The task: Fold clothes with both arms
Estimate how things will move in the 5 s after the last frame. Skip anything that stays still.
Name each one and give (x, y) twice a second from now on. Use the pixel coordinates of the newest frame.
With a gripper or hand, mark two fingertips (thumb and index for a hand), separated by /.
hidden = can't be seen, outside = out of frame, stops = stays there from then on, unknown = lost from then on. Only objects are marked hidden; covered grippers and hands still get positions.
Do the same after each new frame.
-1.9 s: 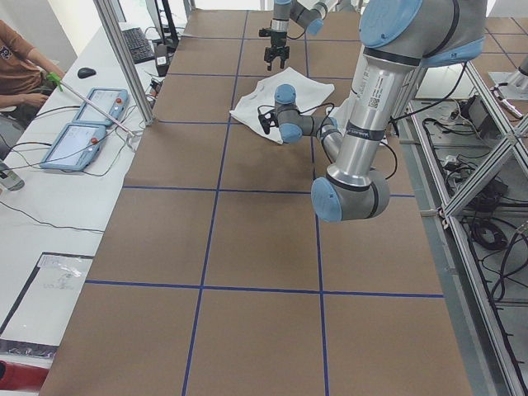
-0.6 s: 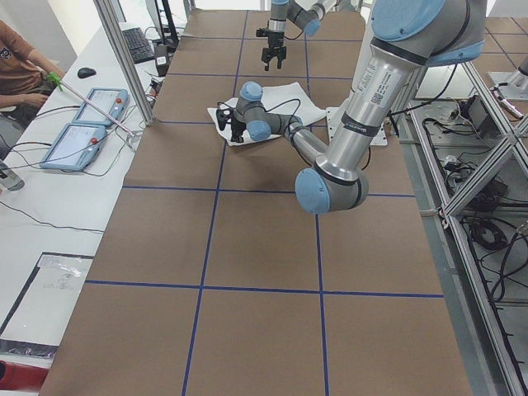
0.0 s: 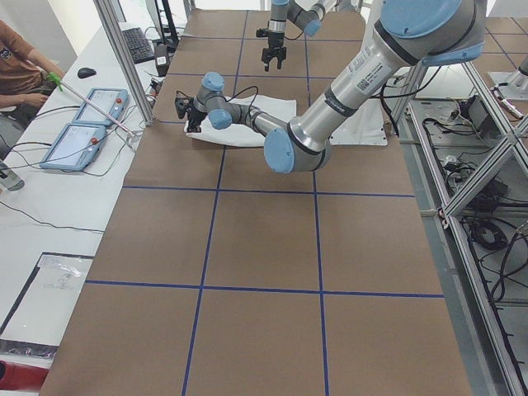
robot's left gripper: (189, 132)/(189, 131) (192, 127)/(189, 115) (198, 130)/(196, 117) (199, 133)/(196, 120) (199, 134)/(196, 121) (201, 137)/(198, 124) (202, 138)/(199, 124) (213, 134)/(209, 121) (271, 129)/(265, 117) (302, 140)/(295, 128) (305, 143)/(298, 132)
robot's right gripper: (267, 72)/(278, 70) (271, 79)/(282, 76) (282, 94)/(293, 92) (284, 103)/(295, 100) (285, 105)/(294, 102) (286, 105)/(292, 103) (286, 103)/(287, 103) (287, 100)/(288, 99) (292, 98)/(293, 98) stops

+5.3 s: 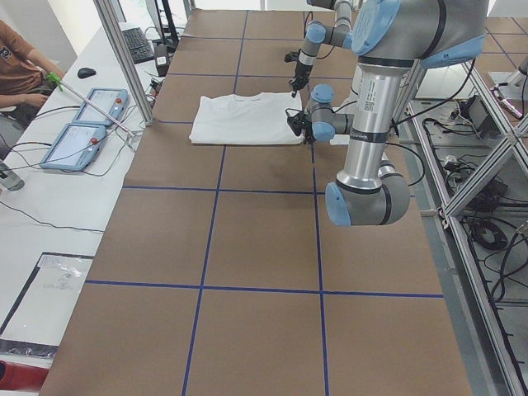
hand on the left: (45, 97)/(48, 100) (45, 97)/(48, 100) (45, 97)/(48, 100) (45, 97)/(48, 100) (45, 97)/(48, 100) (45, 97)/(48, 100) (45, 97)/(48, 100) (45, 94)/(49, 97) (47, 88)/(52, 92) (48, 83)/(54, 87) (44, 89)/(49, 94)
robot's left gripper: (304, 143)/(298, 133) (303, 143)/(297, 134) (299, 137)/(299, 137) (308, 119)/(308, 119) (313, 104)/(313, 104) (281, 105)/(281, 105) (247, 112)/(247, 112) (226, 122)/(226, 121) (207, 135)/(205, 126) (208, 138)/(207, 125) (213, 158)/(219, 145)
robot's right gripper: (293, 97)/(294, 97) (293, 97)/(294, 97) (294, 97)/(294, 97) (303, 94)/(303, 93) (306, 81)/(307, 81) (276, 80)/(277, 80) (251, 84)/(251, 84) (232, 90)/(233, 89) (211, 84)/(219, 81) (210, 65)/(220, 59) (227, 37)/(232, 31)

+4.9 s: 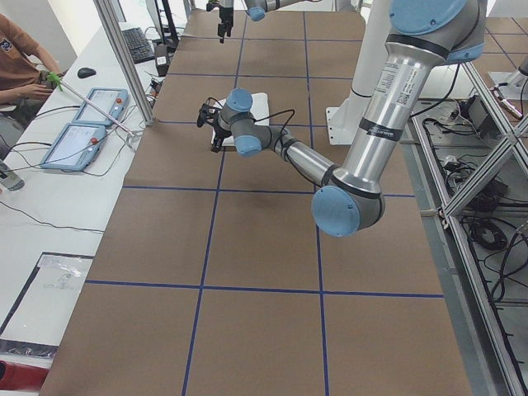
hand on the left: (46, 87)/(53, 91) (36, 96)/(39, 102) (26, 105)/(26, 114) (20, 111)/(19, 120) (17, 115)/(18, 122) (26, 111)/(28, 117) (38, 105)/(41, 110) (39, 106)/(40, 110) (38, 106)/(39, 111) (39, 102)/(40, 109) (39, 98)/(40, 106)
robot's left gripper: (213, 150)/(217, 138) (207, 193)/(218, 180) (212, 232)/(226, 213) (217, 244)/(231, 219) (212, 256)/(225, 230) (215, 271)/(226, 244) (213, 264)/(225, 237) (219, 268)/(230, 241) (219, 267)/(230, 239) stops
robot's right gripper: (223, 44)/(229, 38) (237, 19)/(238, 11) (246, 9)/(246, 2) (251, 10)/(251, 4) (251, 11)/(252, 4) (255, 12)/(255, 6) stops

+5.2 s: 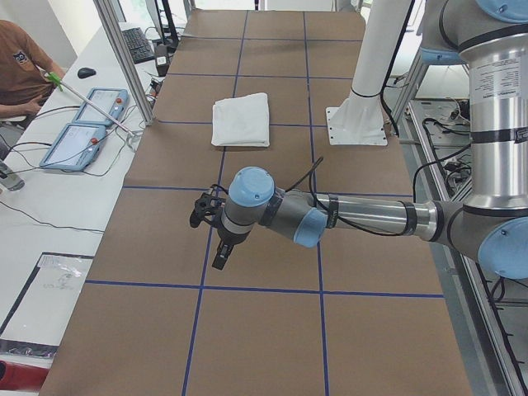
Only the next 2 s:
hand on the left: (40, 97)/(40, 106) (32, 88)/(37, 96) (40, 87)/(46, 94) (49, 85)/(58, 94) (48, 75)/(64, 89)

